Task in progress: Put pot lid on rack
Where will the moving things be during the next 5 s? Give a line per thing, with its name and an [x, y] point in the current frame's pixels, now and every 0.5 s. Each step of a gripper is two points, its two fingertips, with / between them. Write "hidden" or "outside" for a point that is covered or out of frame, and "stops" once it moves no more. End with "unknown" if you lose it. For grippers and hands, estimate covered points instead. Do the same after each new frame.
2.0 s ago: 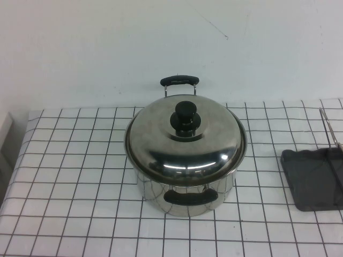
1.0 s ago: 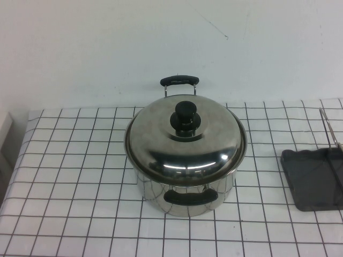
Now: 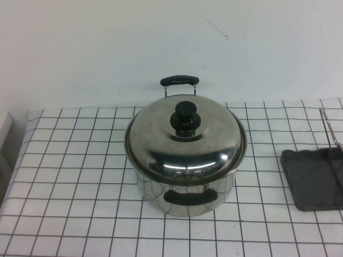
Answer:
left gripper: outside outside outside outside outside outside outside [106, 111]/[95, 103] [166, 112]/[142, 99] [200, 115]/[173, 100] [197, 123]/[180, 110]

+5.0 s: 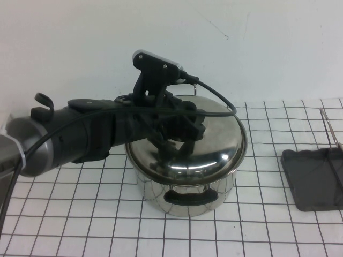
steel pot lid with black knob: [185, 137] [198, 125] [210, 114] [222, 108] [227, 124] [223, 127] [214, 122] [211, 121] [211, 117] [212, 110] [213, 103]
left gripper: [197, 123]/[180, 110] [209, 108]/[192, 94] [222, 93]/[204, 79] [232, 86]/[215, 72] [234, 102]/[221, 90] [228, 102]/[217, 92] [218, 94]/[208, 86] [215, 92]/[204, 83] [216, 85]/[204, 77] [219, 76]/[207, 67] [222, 67]/[210, 58]
right gripper: outside outside outside outside outside outside outside [285, 80]/[292, 95] [283, 82]/[291, 98] [280, 85]/[288, 101] [277, 87]/[286, 105]

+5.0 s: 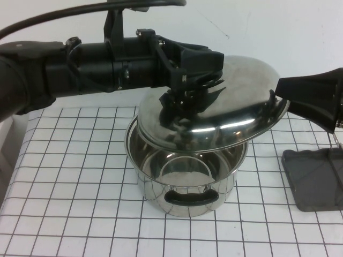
steel pot lid with black knob: [213, 103] [256, 96] [273, 81] [284, 70] [302, 57] [317, 75] [331, 101] [342, 122] [340, 128] [341, 134] [340, 134]
left gripper: [222, 67]/[210, 58] [247, 71]/[234, 60] [248, 68]/[234, 58] [231, 58]/[217, 50] [187, 40]/[172, 31] [152, 67]/[140, 59] [119, 105]/[111, 99] [92, 133]/[87, 128] [89, 134]/[84, 129] [85, 137]/[80, 131] [80, 146]/[76, 140]
right gripper: [277, 87]/[286, 105] [278, 75]/[285, 89] [279, 67]/[287, 76] [289, 55]/[297, 62] [314, 41]/[322, 47] outside outside outside outside outside outside

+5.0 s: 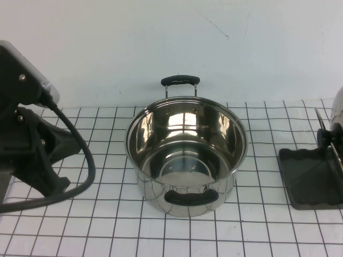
left gripper: [80, 146]/[76, 140] [80, 152]/[76, 145] [79, 154]/[75, 147] [75, 160]/[70, 154] [57, 192]/[52, 186] [34, 223]/[29, 219] [8, 255]/[2, 252] stops

